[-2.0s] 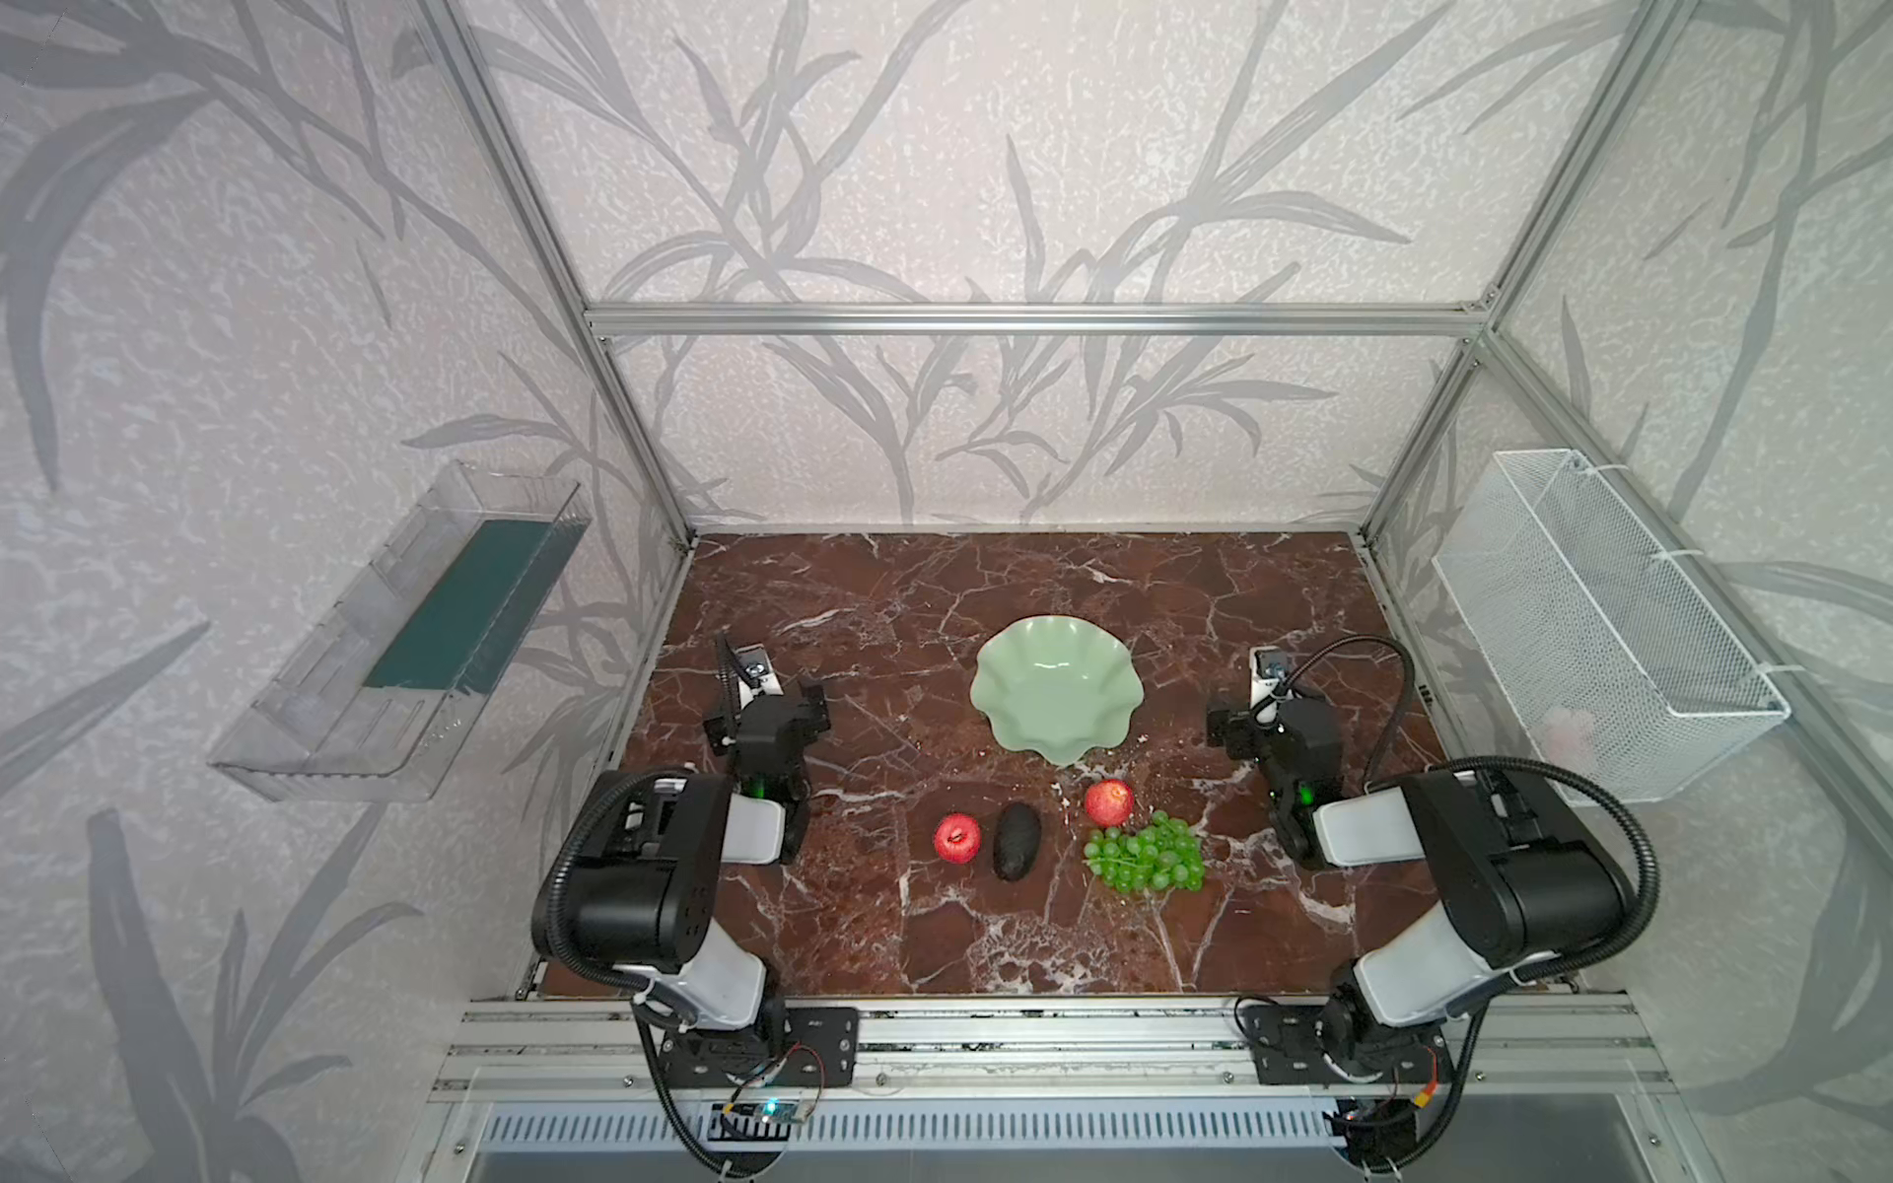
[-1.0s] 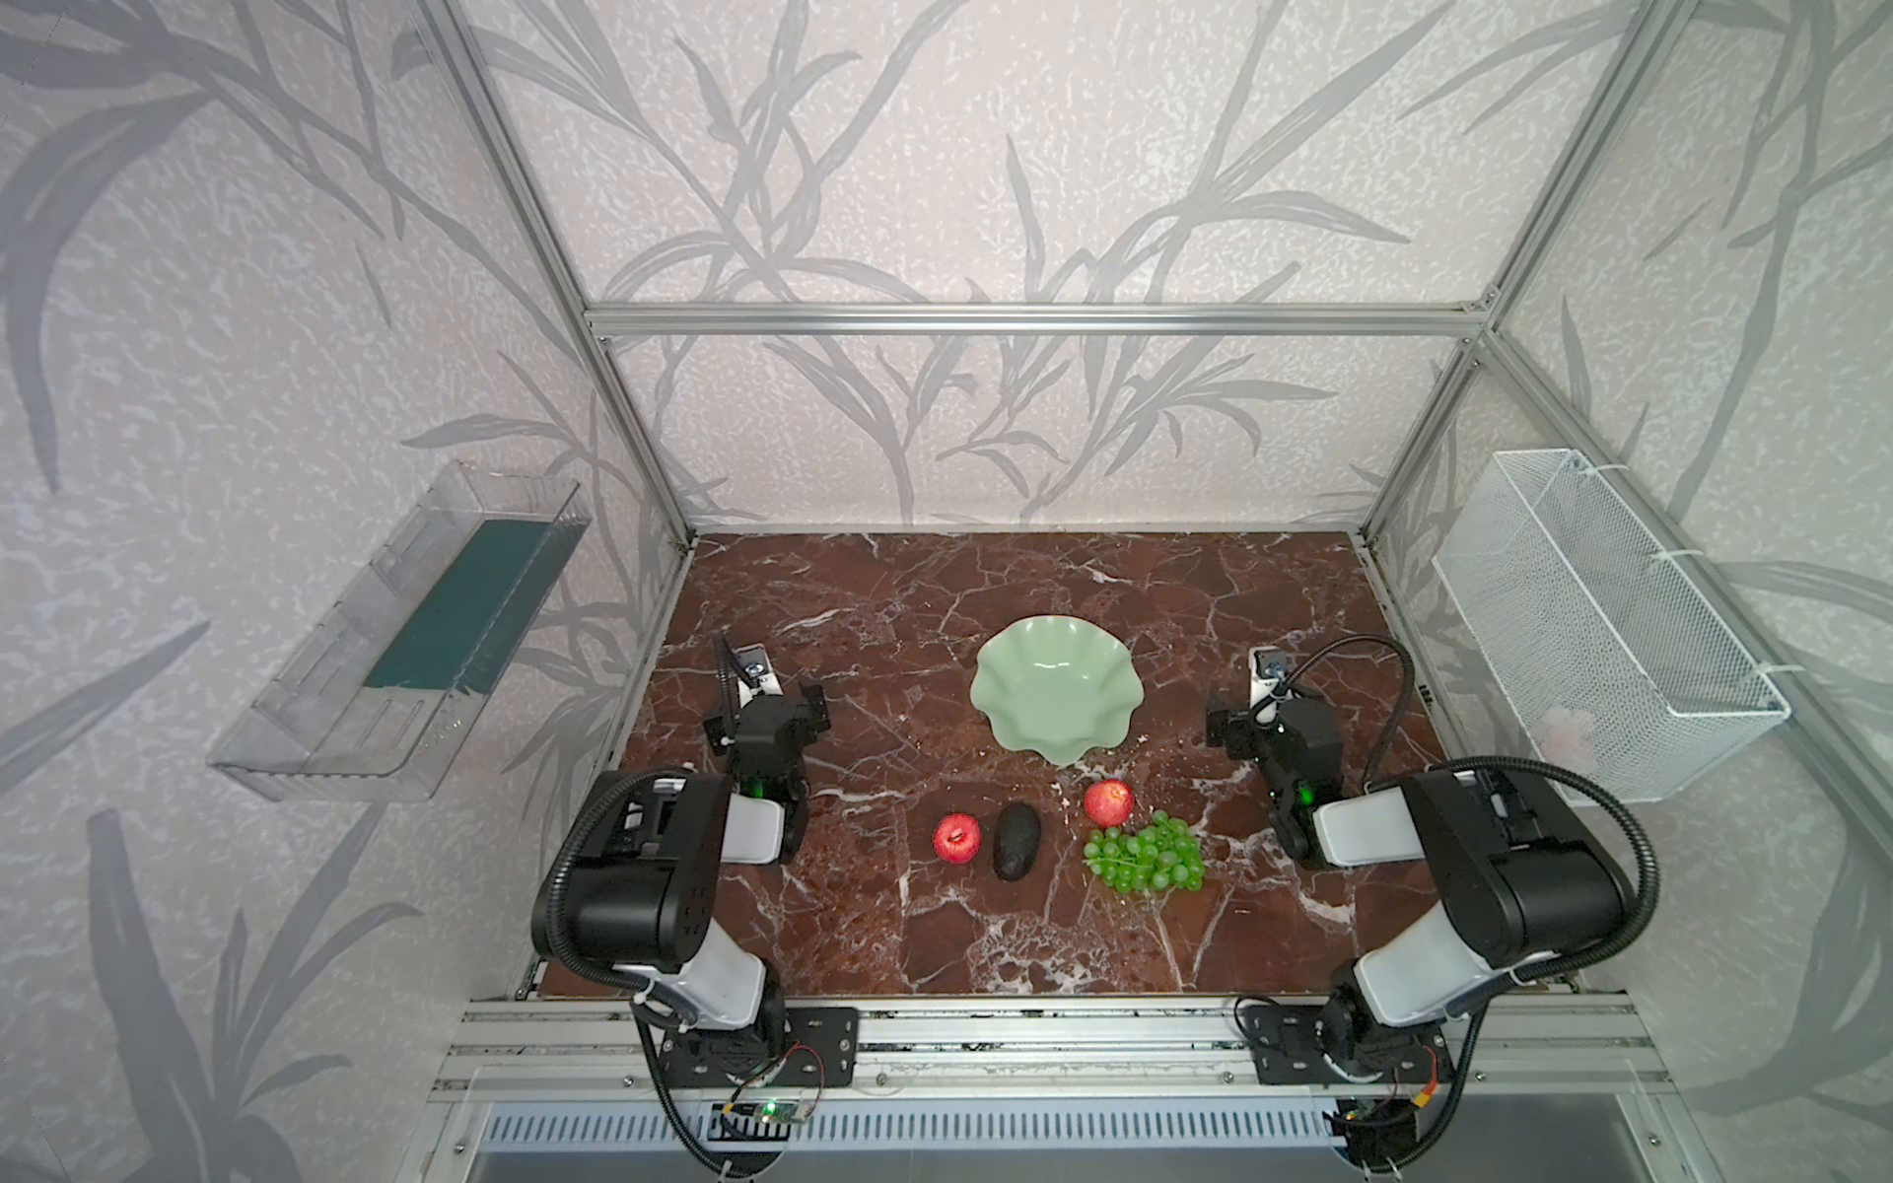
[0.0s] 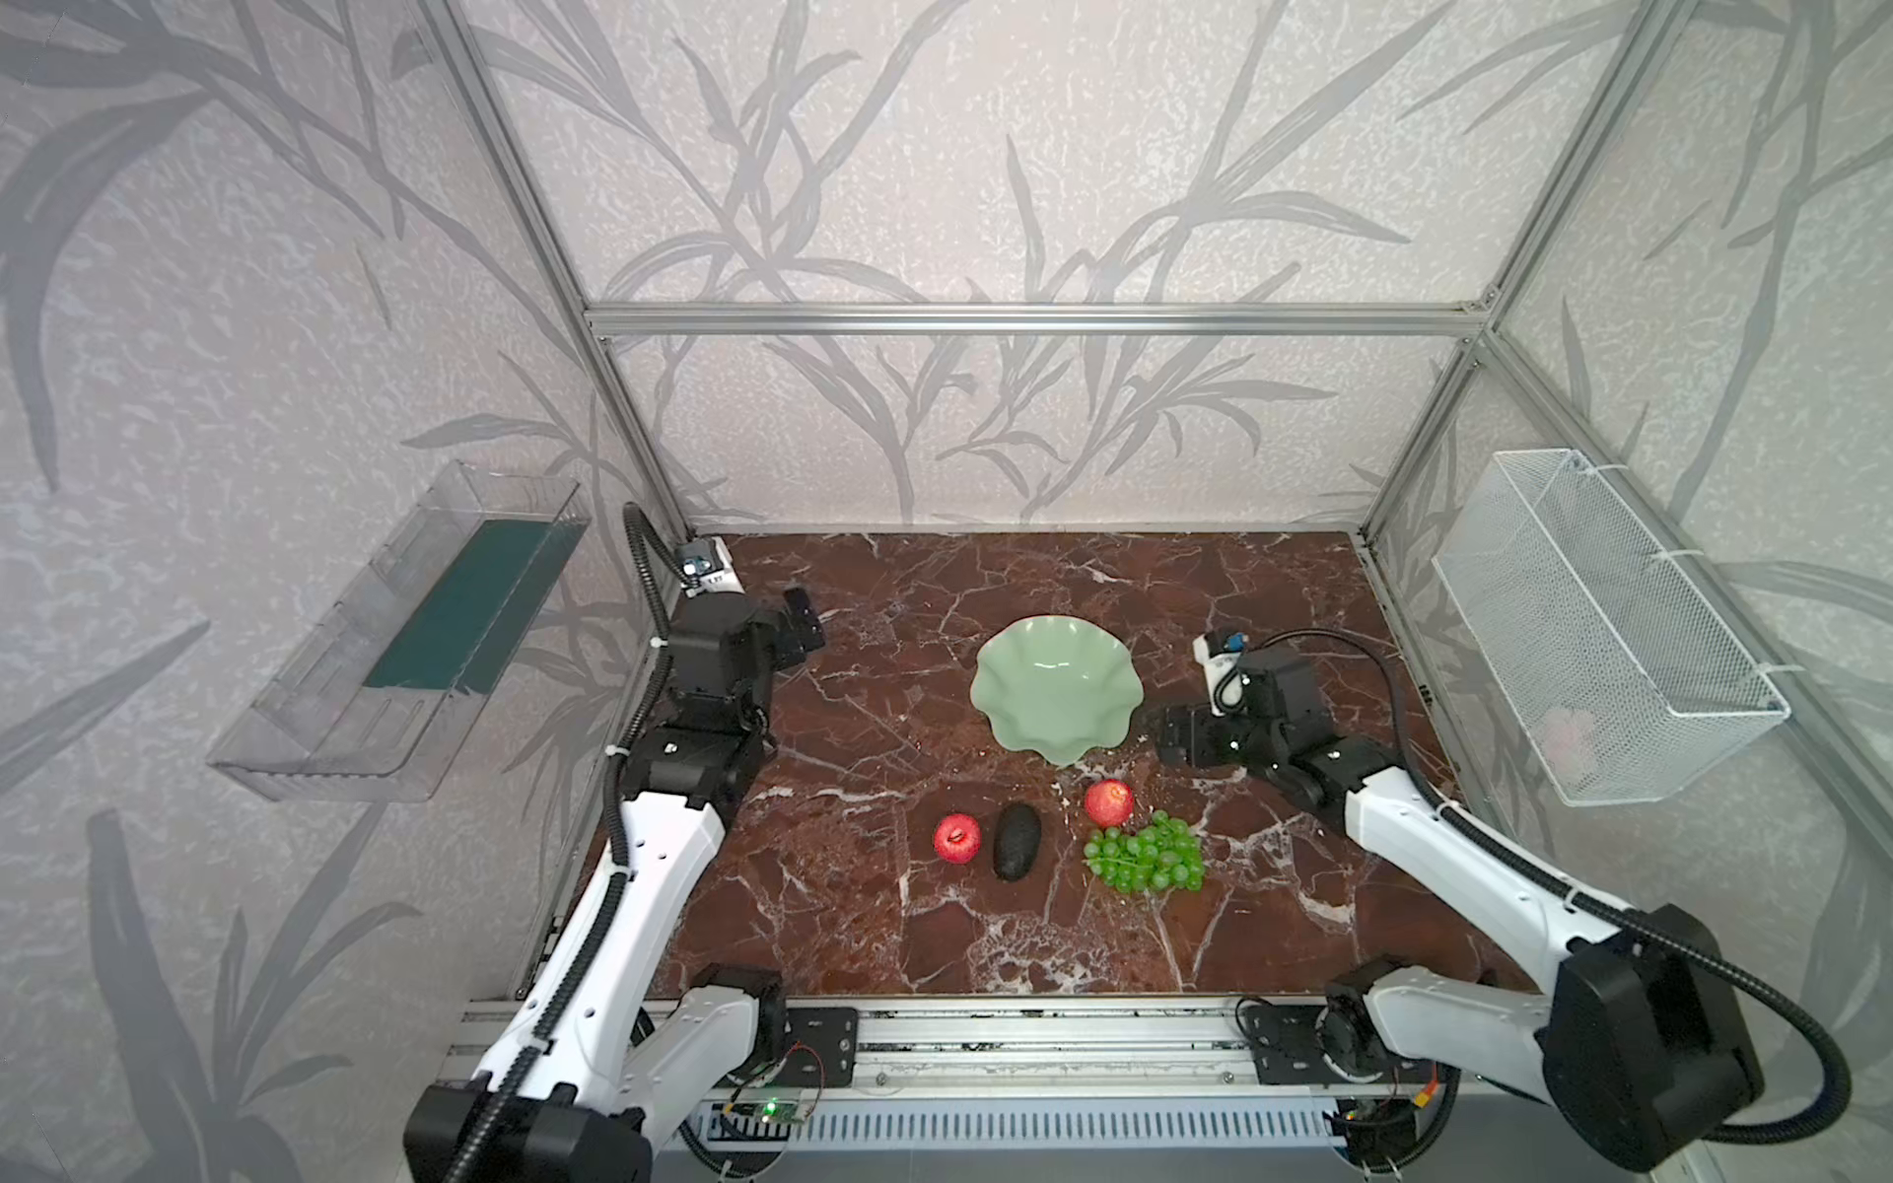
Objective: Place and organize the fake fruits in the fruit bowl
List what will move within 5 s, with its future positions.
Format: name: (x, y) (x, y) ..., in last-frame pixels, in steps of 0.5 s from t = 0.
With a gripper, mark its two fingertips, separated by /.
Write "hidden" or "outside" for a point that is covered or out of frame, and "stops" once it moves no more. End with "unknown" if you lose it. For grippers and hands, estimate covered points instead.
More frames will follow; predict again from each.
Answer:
red-yellow apple: (1106, 801) (1106, 801) hidden hidden hidden hidden (1047, 668) stops
left gripper: (674, 633)/(808, 600) (676, 639)/(811, 625) (672, 649)/(803, 629) (664, 651)/(797, 627) (655, 653)/(786, 624) (649, 657)/(782, 628) (657, 663)/(790, 632) (764, 706)/(888, 699) (881, 790)/(976, 806) (914, 819)/(996, 838) (934, 823)/(978, 838)
right gripper: (1156, 731)/(1263, 719) (1094, 784)/(1165, 773) (1094, 796)/(1143, 787) (1123, 769)/(1164, 757) (1045, 695)/(1086, 681) (1024, 676)/(1069, 661) (1026, 664)/(1097, 646) (1088, 707)/(1184, 696) (1125, 736)/(1230, 736) (1139, 742)/(1248, 747) (1142, 746)/(1251, 752)

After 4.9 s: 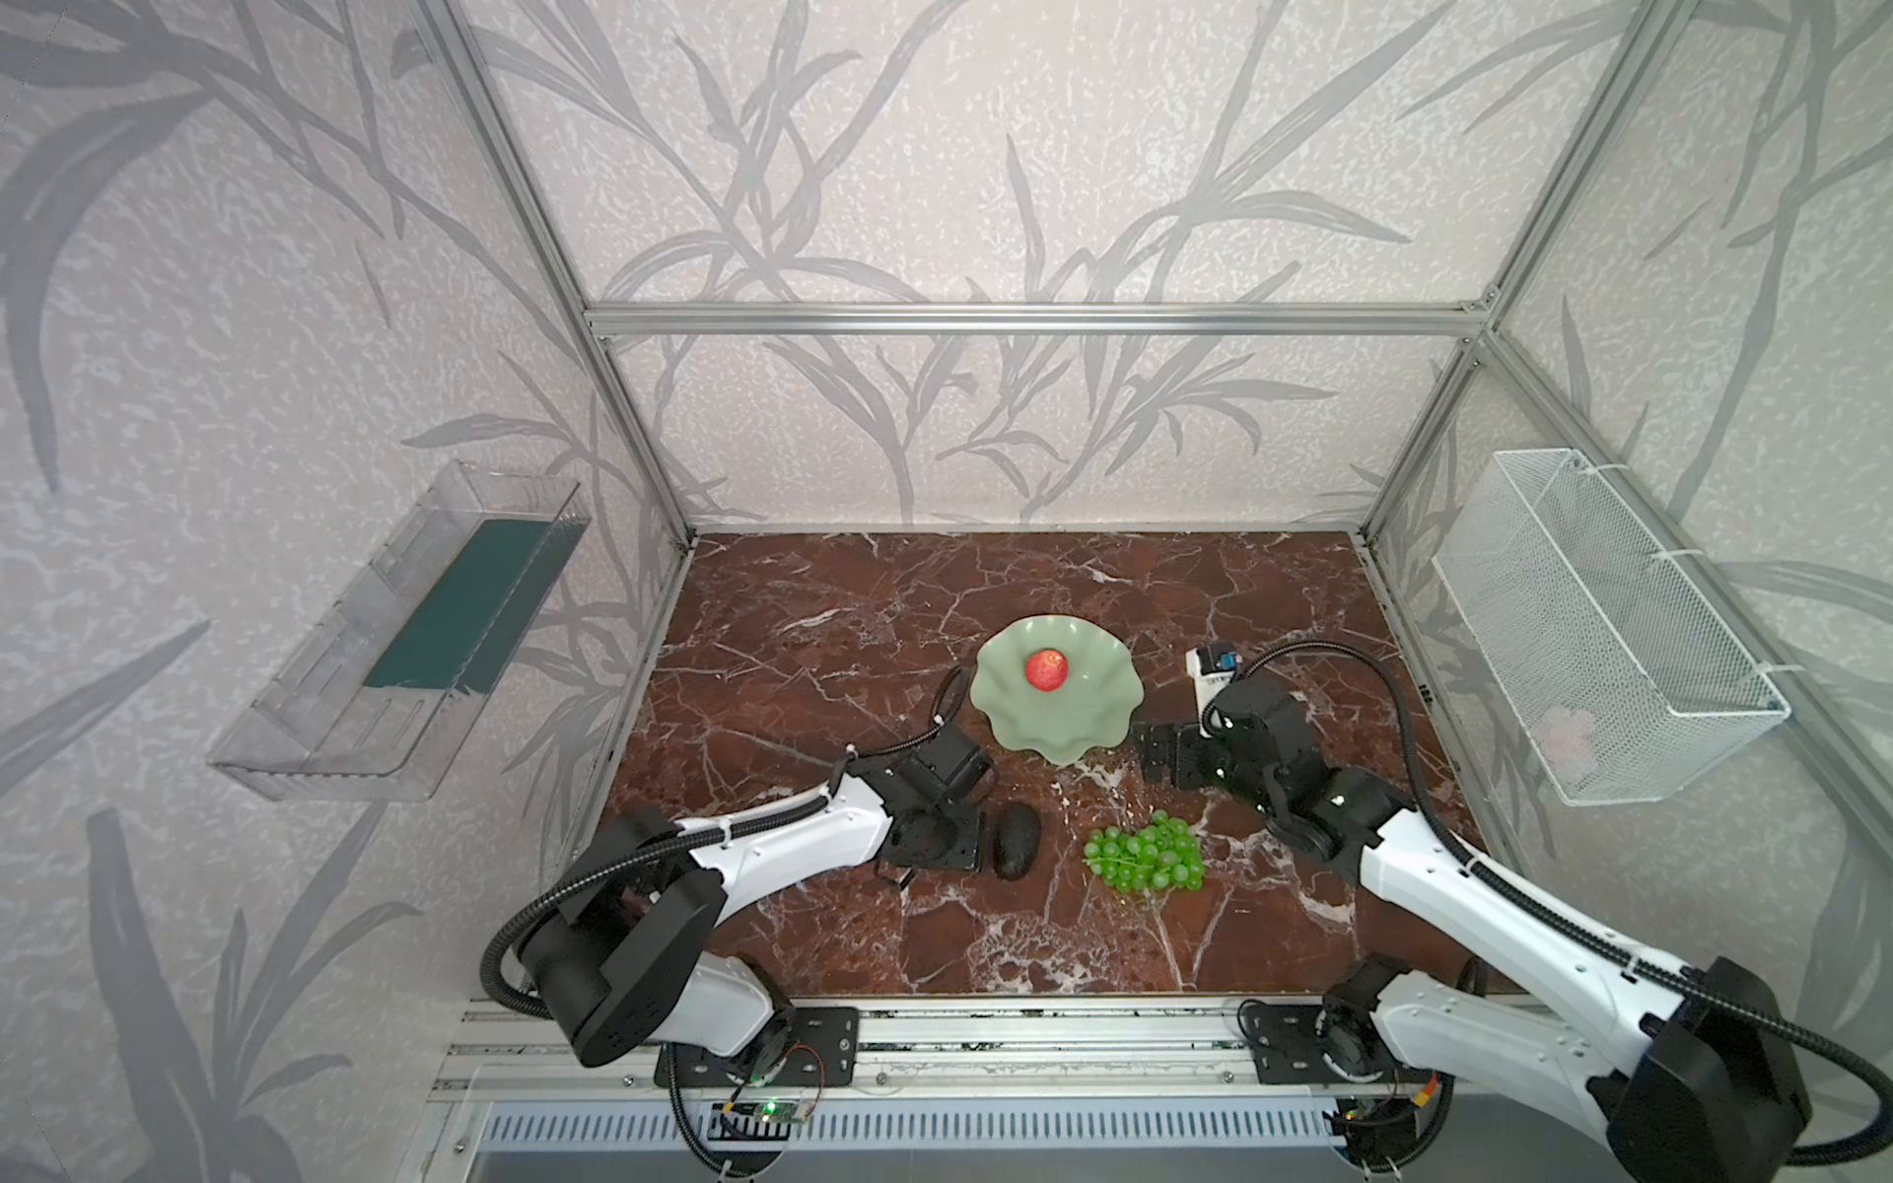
dark avocado: (1014, 840) (1014, 840) (1014, 840) (1014, 840) (1014, 840) (1014, 840) (1014, 840) (1014, 840) (1014, 840) (1014, 840) (1019, 786)
left gripper: (935, 831)/(979, 846) (932, 801)/(976, 815) (990, 719)/(1037, 736) (1049, 688)/(1091, 706) (1062, 690)/(1103, 707) (1059, 688)/(1113, 706) (981, 658)/(1068, 669) (815, 650)/(929, 642) (740, 662)/(863, 645) (718, 667)/(844, 644) (711, 668)/(838, 642)
right gripper: (1142, 745)/(1251, 751) (1142, 748)/(1251, 754) (1167, 751)/(1279, 760) (1196, 765)/(1314, 777) (1205, 768)/(1323, 781) (1209, 769)/(1327, 784) (1161, 788)/(1272, 790) (1062, 822)/(1156, 817) (1005, 845)/(1085, 841) (988, 853)/(1046, 847) (997, 795)/(1043, 783)

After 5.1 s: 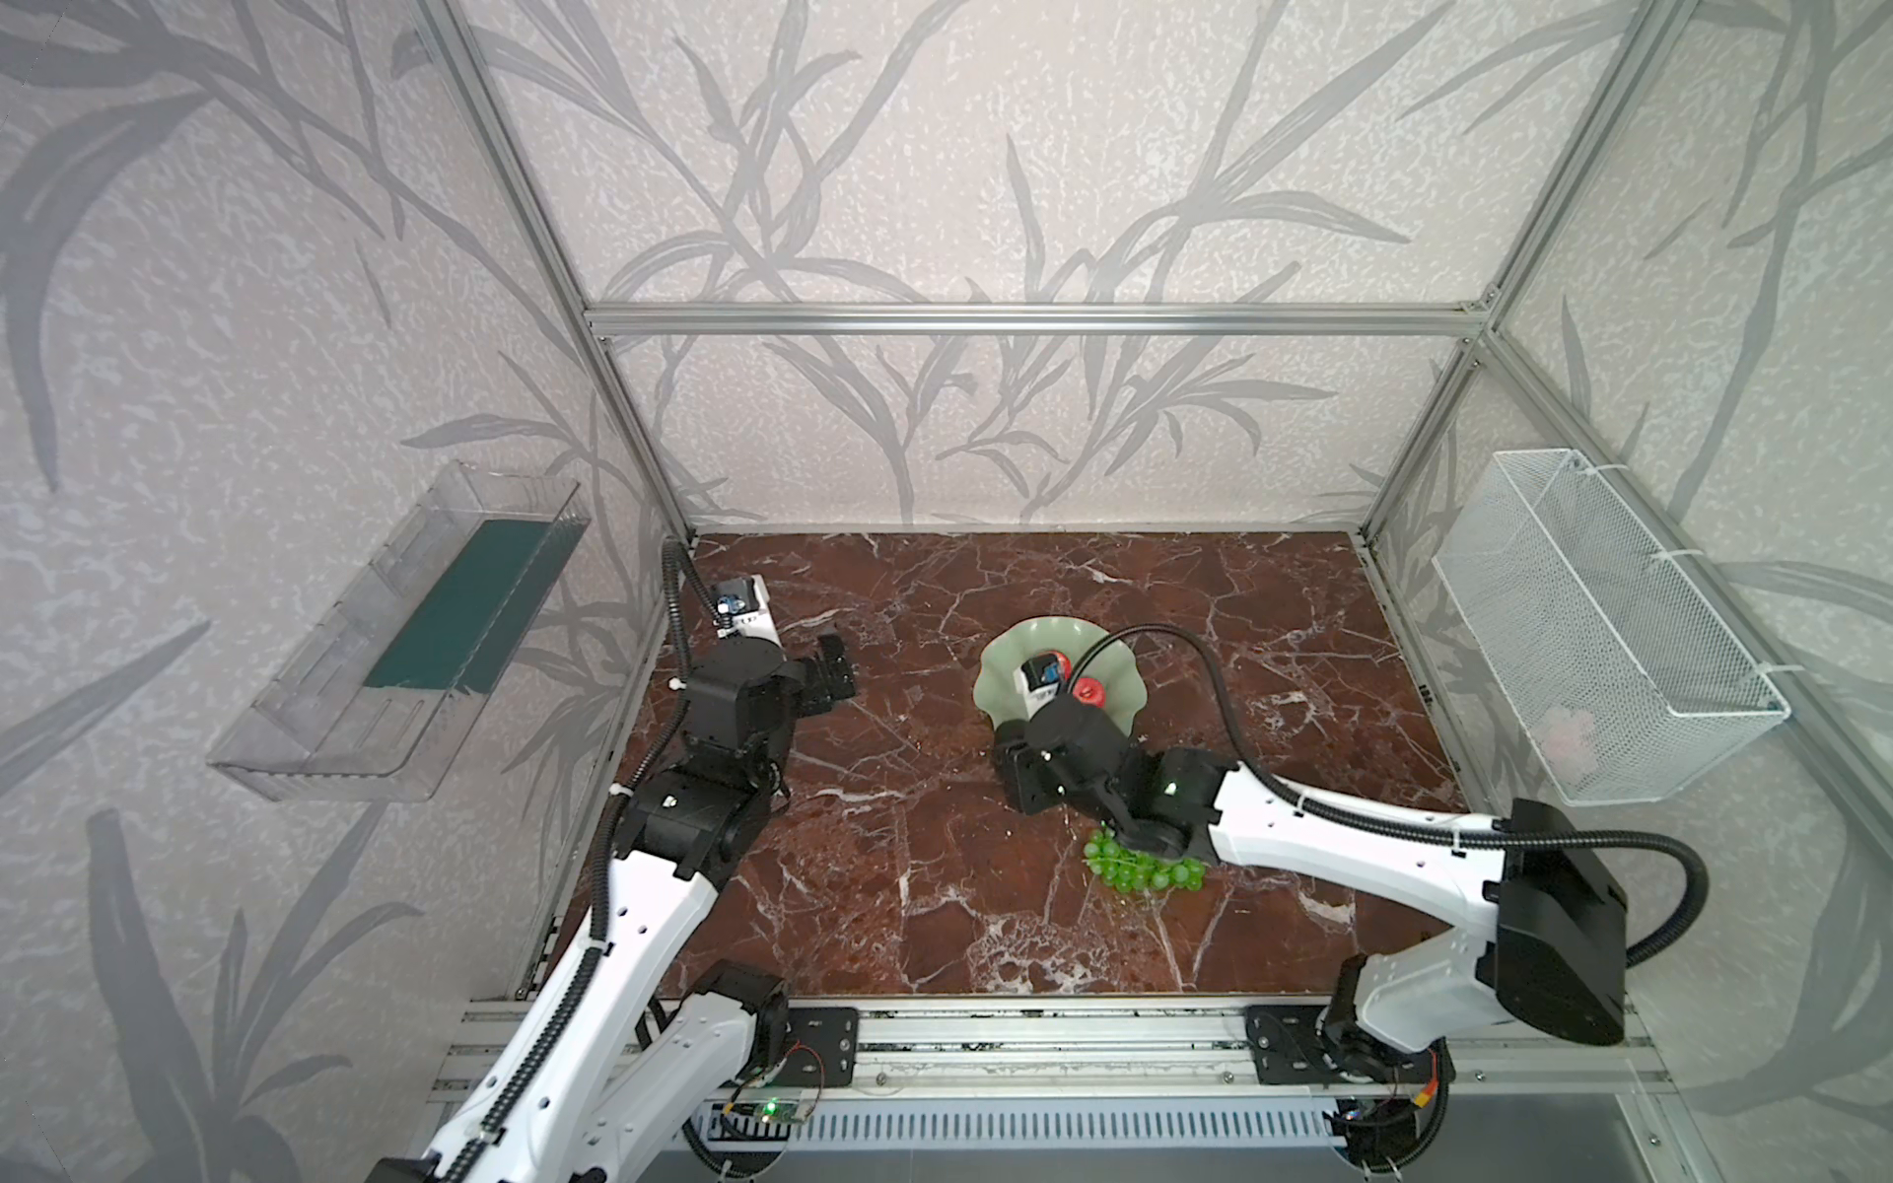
dark avocado: (1021, 766) (1023, 701) (1030, 707) stops
green grape bunch: (1145, 855) (1145, 855) (1145, 855) (1145, 855) (1145, 855) (1145, 855) (1145, 855) (1147, 858) (1148, 856) (1141, 836) (1130, 751)
right gripper: (1000, 775)/(1044, 760) (1006, 710)/(1044, 689) (1012, 716)/(1051, 695) (1030, 749)/(1087, 718) (1083, 819)/(1156, 776) (1118, 902)/(1174, 831) (1104, 892)/(1158, 832) (1113, 887)/(1155, 840) (1125, 872)/(1155, 841) (1129, 849)/(1158, 821) (1122, 758)/(1152, 735)

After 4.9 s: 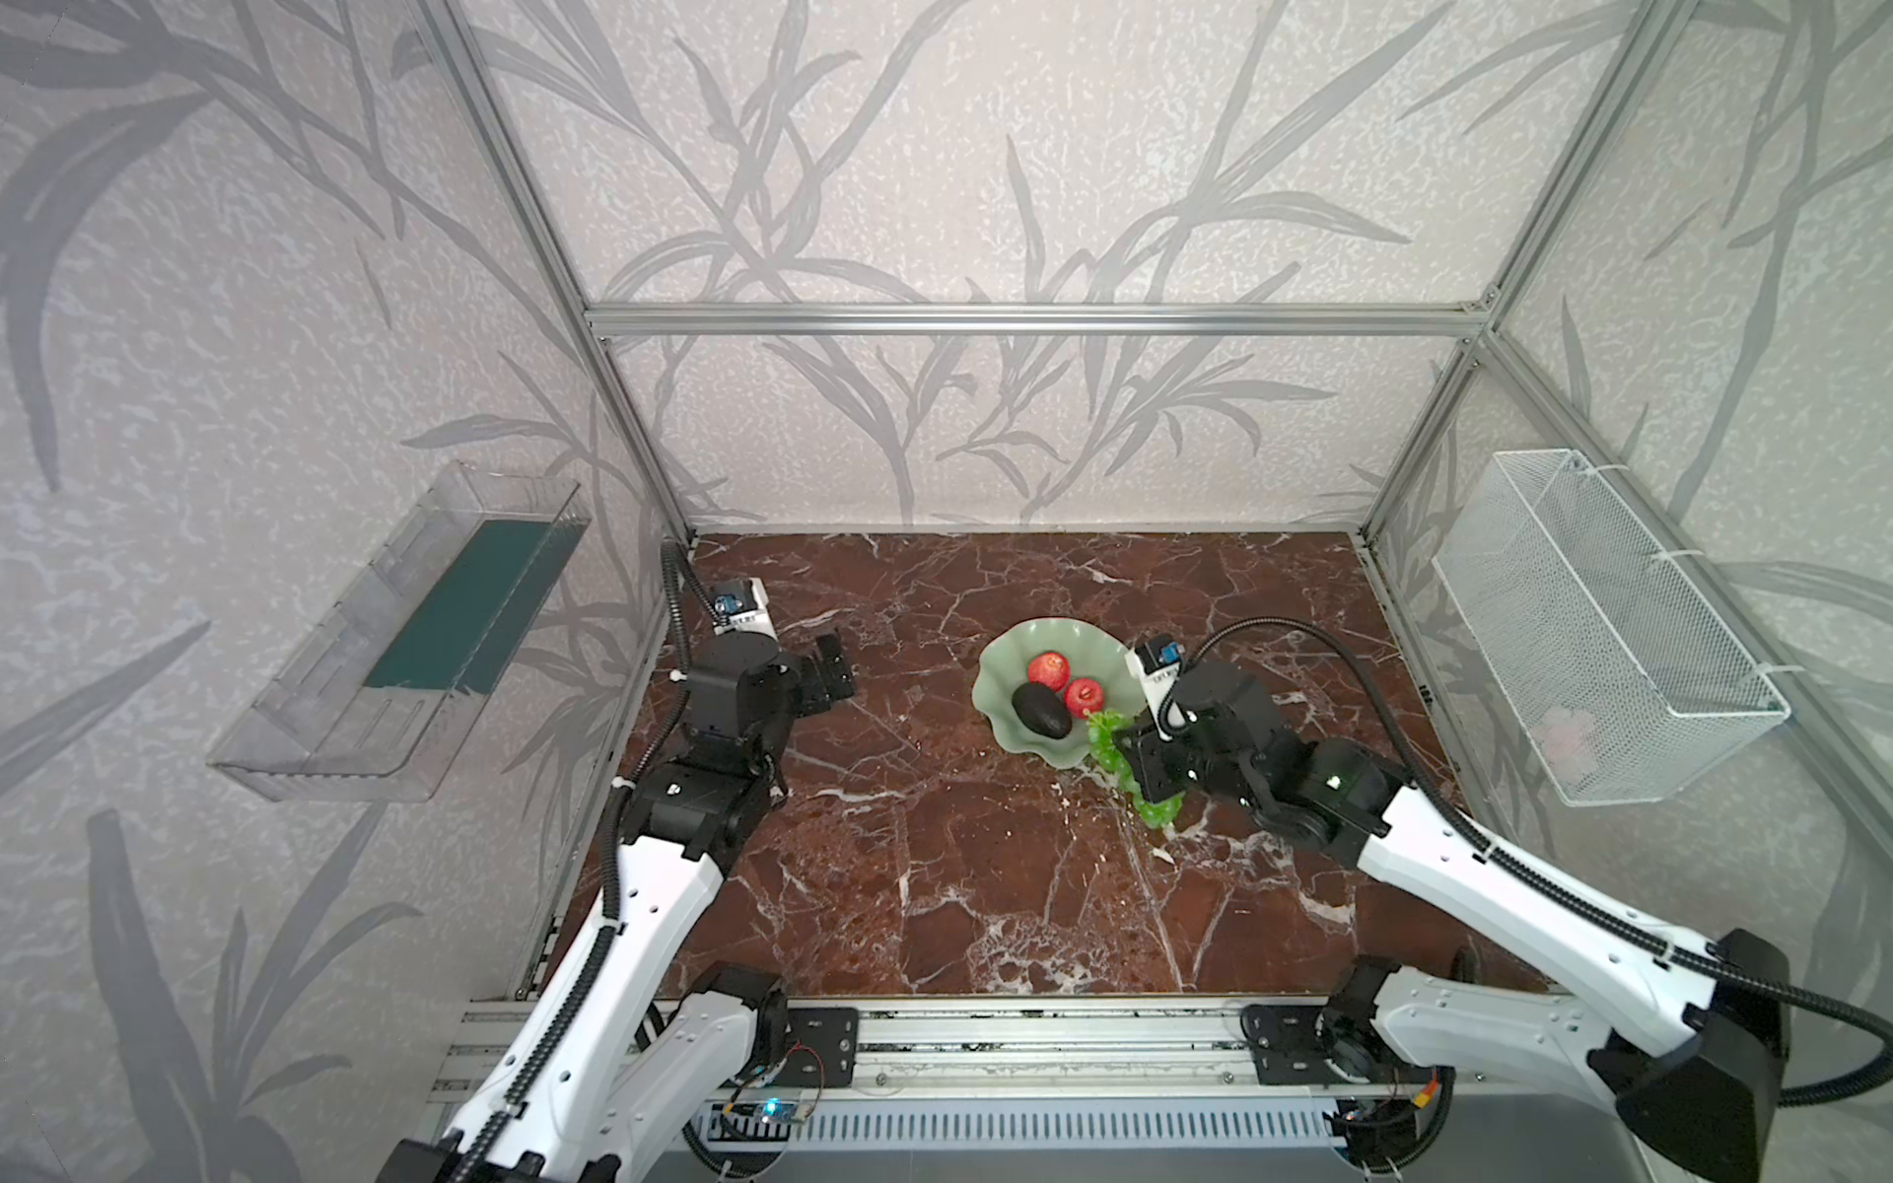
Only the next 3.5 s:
green grape bunch: (1139, 769) (1094, 677) (1071, 689) stops
left gripper: (710, 671)/(837, 645) (707, 668)/(834, 642) (701, 665)/(828, 639) (709, 679)/(831, 654) (718, 693)/(835, 668) (726, 710)/(837, 687) (728, 732)/(835, 713) (716, 728)/(825, 701)
right gripper: (1133, 778)/(1162, 754) (1080, 680)/(1112, 660) (1050, 686)/(1085, 665) (1116, 700)/(1177, 690) (1181, 714)/(1269, 714) (1231, 725)/(1340, 732) (1220, 725)/(1326, 727) (1213, 725)/(1319, 725)

